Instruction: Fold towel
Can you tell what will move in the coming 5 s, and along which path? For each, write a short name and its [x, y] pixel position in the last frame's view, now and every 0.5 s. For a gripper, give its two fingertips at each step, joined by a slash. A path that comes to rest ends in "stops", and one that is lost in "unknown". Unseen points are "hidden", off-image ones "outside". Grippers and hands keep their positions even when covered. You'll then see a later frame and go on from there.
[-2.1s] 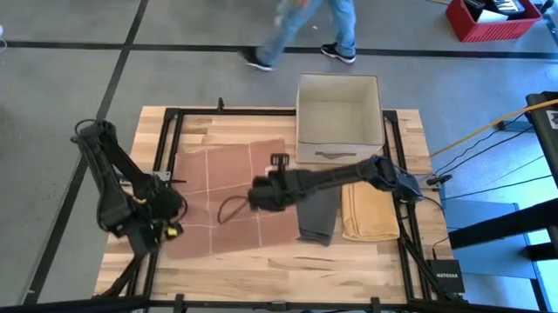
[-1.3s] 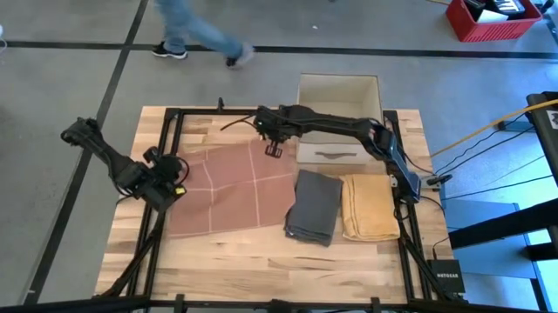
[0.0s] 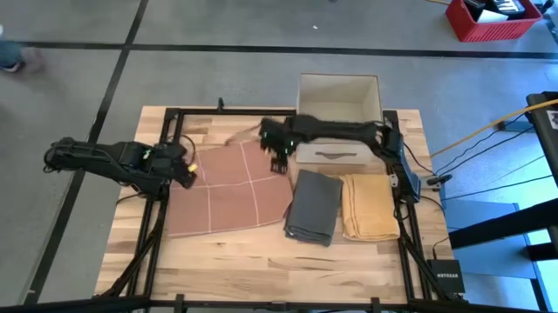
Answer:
dark grey folded towel: [314, 207] [314, 208] [314, 209] [321, 222] stops
robot's left gripper: [183, 160]/[191, 166] [216, 185]/[220, 193] [221, 194]/[225, 202] stops
robot's right gripper: [275, 161]/[277, 151] [292, 209]/[292, 197] [304, 214]/[305, 203] [318, 234]/[318, 222] [298, 204]/[299, 193] [293, 201]/[292, 190] [289, 210]/[288, 198] [289, 207]/[288, 196] [290, 207]/[289, 195] [296, 207]/[295, 196] [287, 209]/[286, 198]

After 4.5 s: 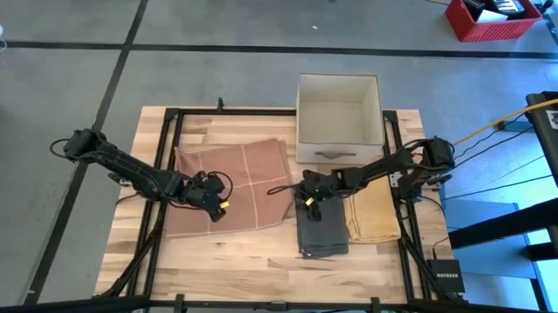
dark grey folded towel: [321, 222] [322, 222] [322, 222] [319, 216] [317, 212] stops
robot's left gripper: [223, 192]/[227, 200] [223, 192]/[227, 200] [223, 192]/[227, 200] [223, 191]/[227, 199] [223, 191]/[227, 199] [223, 191]/[227, 199] [224, 191]/[228, 199] [227, 204]/[231, 213] stops
robot's right gripper: [296, 207]/[295, 196] [287, 209]/[286, 198] [282, 210]/[281, 199] [290, 230]/[286, 220] [291, 205]/[290, 194] [283, 206]/[282, 194] [276, 214]/[273, 203] [276, 210]/[276, 209] [289, 211]/[289, 210] [297, 219]/[297, 218] [305, 234]/[306, 227]

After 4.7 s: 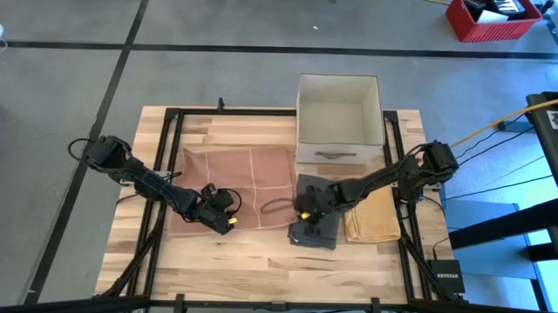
pink checked towel: [234, 190] [234, 190] [234, 191] [235, 202] [234, 208] stops
dark grey folded towel: [316, 211] [316, 211] [316, 211] [318, 220] [320, 225] [321, 226] [321, 226] [321, 226] [321, 226] [322, 236] [325, 248]
robot's left gripper: [226, 203]/[230, 211] [229, 207]/[232, 216] [207, 232]/[210, 241] [202, 244]/[204, 253] [209, 237]/[210, 247] [204, 169]/[209, 175] [214, 168]/[218, 174] [217, 171]/[221, 177] stops
robot's right gripper: [298, 219]/[298, 218] [306, 234]/[306, 223] [270, 234]/[269, 222] [285, 256]/[283, 245] [283, 259]/[280, 247] [281, 199]/[281, 188] [312, 204]/[311, 193] [319, 196]/[319, 183] [316, 203]/[316, 191] [317, 205]/[316, 202] [320, 219]/[320, 219]

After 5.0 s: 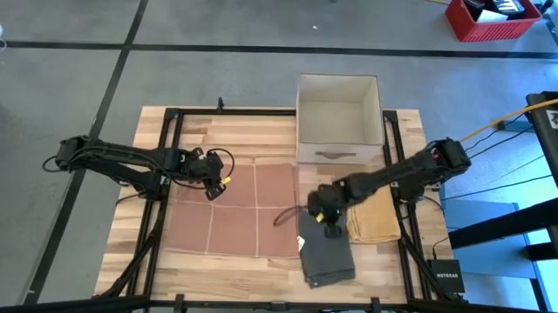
pink checked towel: [234, 210] [234, 210] [234, 210] [234, 210] [234, 210] [234, 210] [234, 210] [234, 210] [234, 210] [244, 217] [258, 225]
dark grey folded towel: [325, 248] [331, 264] [345, 256] [365, 231] [371, 213] [369, 200] stops
robot's left gripper: [217, 171]/[221, 177] [217, 171]/[220, 177] [217, 171]/[220, 178] [217, 171]/[220, 178] [220, 171]/[223, 177] [221, 171]/[224, 177] [222, 171]/[225, 177] [220, 177]/[222, 183] [217, 204]/[219, 210] [216, 224]/[218, 231] [238, 249]/[240, 255]
robot's right gripper: [320, 219]/[320, 219] [321, 244]/[321, 244] [353, 235]/[353, 234] [371, 208]/[371, 207] [370, 182]/[370, 182] [366, 171]/[366, 171] [366, 169]/[367, 164] [362, 195]/[367, 183] [287, 212]/[288, 199] [290, 235]/[289, 223] [319, 264]/[317, 252]

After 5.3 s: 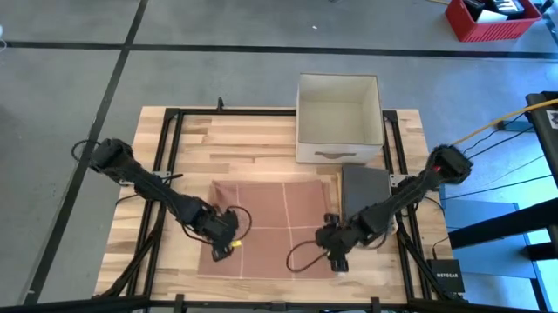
pink checked towel: [269, 230] [269, 230] [269, 230] [269, 230] [269, 230] [269, 230] [271, 225] [275, 215] [276, 214] [277, 219] [277, 226]
robot's left gripper: [228, 239]/[230, 245] [213, 184]/[216, 190] [213, 182]/[218, 187] [219, 183]/[220, 183] [220, 184]/[220, 185] [220, 183]/[221, 184] [220, 181]/[220, 182] [219, 171]/[219, 171] [228, 176]/[228, 176] [217, 225]/[217, 225] [207, 266]/[207, 266]
robot's right gripper: [322, 258]/[320, 245] [312, 194]/[315, 183] [320, 188]/[324, 178] [317, 185]/[320, 175] [315, 185]/[317, 175] [315, 189]/[316, 180] [317, 182]/[318, 181] [329, 173]/[330, 171] [336, 185]/[336, 184] [342, 237]/[342, 236] [350, 275]/[350, 274]

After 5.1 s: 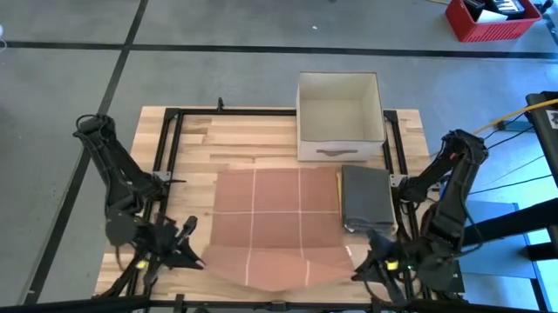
pink checked towel: [277, 228] [277, 223] [277, 219] stops
robot's left gripper: [204, 268]/[204, 268] [209, 257]/[209, 257] [214, 206]/[214, 206] [214, 182]/[214, 183] [215, 202]/[215, 202] [217, 194]/[217, 194] [216, 175]/[216, 175] [216, 171]/[216, 171] [214, 171]/[219, 178] [227, 211]/[229, 221] [211, 230]/[214, 239]
robot's right gripper: [352, 278]/[351, 277] [351, 267]/[351, 266] [347, 220]/[347, 219] [344, 192]/[344, 191] [339, 208]/[339, 207] [338, 199]/[338, 198] [339, 178]/[340, 177] [338, 172]/[338, 171] [339, 172]/[344, 163] [305, 218]/[306, 206] [303, 240]/[303, 228]

